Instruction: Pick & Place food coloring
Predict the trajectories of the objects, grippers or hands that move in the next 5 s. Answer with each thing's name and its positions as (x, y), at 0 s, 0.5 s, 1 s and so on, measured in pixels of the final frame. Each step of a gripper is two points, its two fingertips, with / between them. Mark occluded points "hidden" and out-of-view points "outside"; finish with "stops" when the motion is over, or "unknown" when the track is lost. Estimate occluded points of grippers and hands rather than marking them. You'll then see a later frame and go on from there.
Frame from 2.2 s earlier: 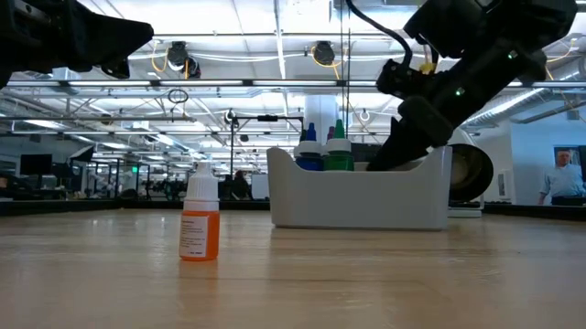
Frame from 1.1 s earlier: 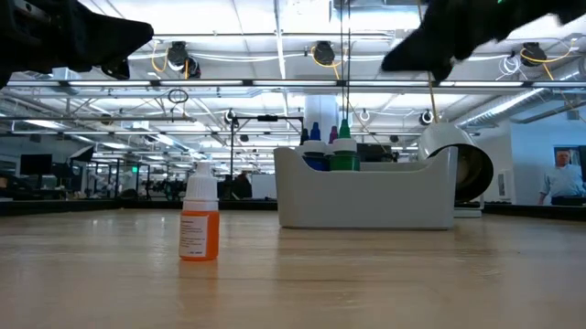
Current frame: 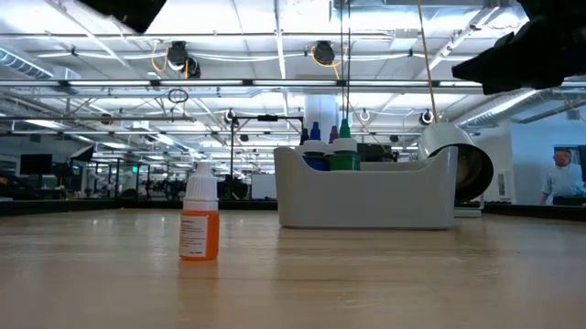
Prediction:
orange food coloring bottle with white cap: (200, 214) (198, 214) (197, 214) (196, 214) (197, 213) (198, 213) (198, 213) (193, 215) (202, 162) (259, 217) (316, 272)
robot's left gripper: (158, 15)/(156, 14) (211, 41)/(165, 4) (242, 154)/(208, 148) (207, 202)/(155, 203) (233, 197)/(194, 200) (226, 199)/(183, 200) (228, 194)/(196, 195) (212, 193)/(200, 193) (242, 121)/(234, 119) outside (289, 107)/(255, 61)

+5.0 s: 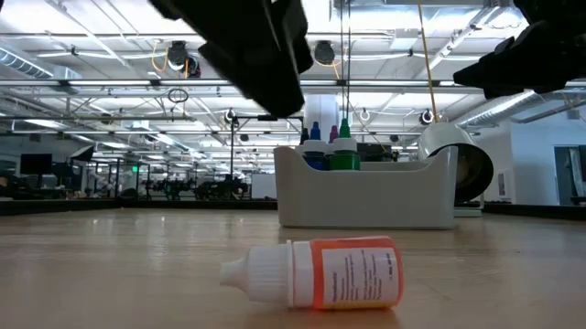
orange food coloring bottle with white cap: (316, 272) (316, 272) (329, 266) (351, 262) (331, 206) (303, 90) (307, 0) hidden hidden (311, 2) (309, 5)
robot's left gripper: (289, 107)/(255, 61) (271, 150)/(240, 125) (305, 284)/(286, 322) (270, 296)/(253, 315) (280, 279)/(272, 288) (284, 98)/(280, 99) outside (302, 0)/outside (296, 12)/(294, 7) (294, 17)/(292, 12) (295, 20)/(293, 16)
robot's right gripper: (455, 80)/(455, 81) (455, 80)/(455, 81) (455, 80)/(454, 80) (455, 81)/(455, 81) (455, 81)/(455, 81) (463, 22)/(462, 23) outside (317, 25)/outside (319, 6)/outside (310, 14)/outside (309, 11)/(310, 3)

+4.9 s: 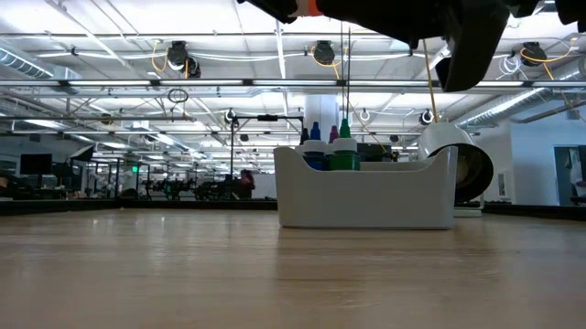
orange food coloring bottle with white cap: (309, 5) (309, 5) hidden hidden hidden (413, 1) stops
robot's left gripper: (295, 20)/(293, 16) (294, 11)/(288, 4) outside outside outside outside outside outside outside outside outside
robot's right gripper: (309, 12)/(310, 1) outside outside outside outside outside outside stops

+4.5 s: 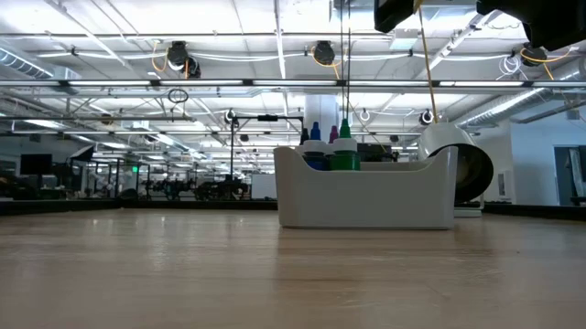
orange food coloring bottle with white cap: (413, 1) (413, 1) (414, 1) hidden hidden hidden (363, 87) (395, 110) (412, 75) (429, 40) (446, 5)
robot's left gripper: outside outside outside outside outside outside (367, 87)/(368, 87) (398, 111)/(397, 110) (384, 127)/(384, 126) (391, 124)/(388, 125) (444, 7)/(443, 8)
robot's right gripper: outside outside outside outside outside outside (459, 7)/(462, 4) (466, 5)/(468, 4) (484, 8)/(484, 9) stops

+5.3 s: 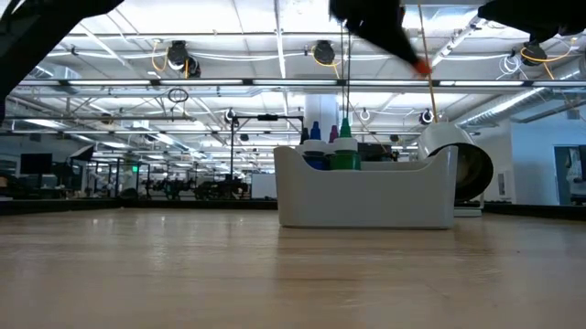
orange food coloring bottle with white cap: (416, 60) (409, 146) (398, 166) hidden hidden hidden hidden hidden hidden hidden hidden
robot's left gripper: (420, 57)/(419, 57) (410, 145)/(409, 147) (401, 162)/(399, 163) (407, 172)/(405, 173) (405, 180)/(403, 182) (408, 159)/(405, 164) outside outside outside outside outside
robot's right gripper: (482, 12)/(482, 12) (482, 12)/(482, 12) (482, 13)/(482, 13) (482, 13)/(482, 14) (482, 13)/(482, 14) (482, 13)/(482, 14) (482, 14)/(482, 14) outside (489, 2)/(489, 2) stops

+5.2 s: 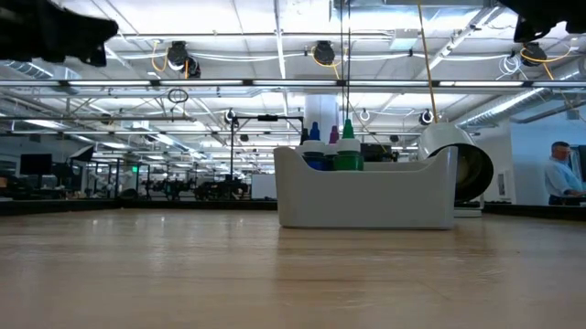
robot's left gripper: (117, 23)/(116, 23) (118, 37)/(117, 37) (128, 71)/(128, 71) (128, 77)/(128, 76) (126, 86)/(125, 86) (124, 92)/(124, 92) (122, 100)/(122, 100) (135, 110)/(132, 109) stops
robot's right gripper: outside (479, 2)/(478, 2) outside (482, 40)/(482, 40) (469, 69)/(469, 69) (465, 88)/(465, 88) (467, 79)/(467, 79) stops

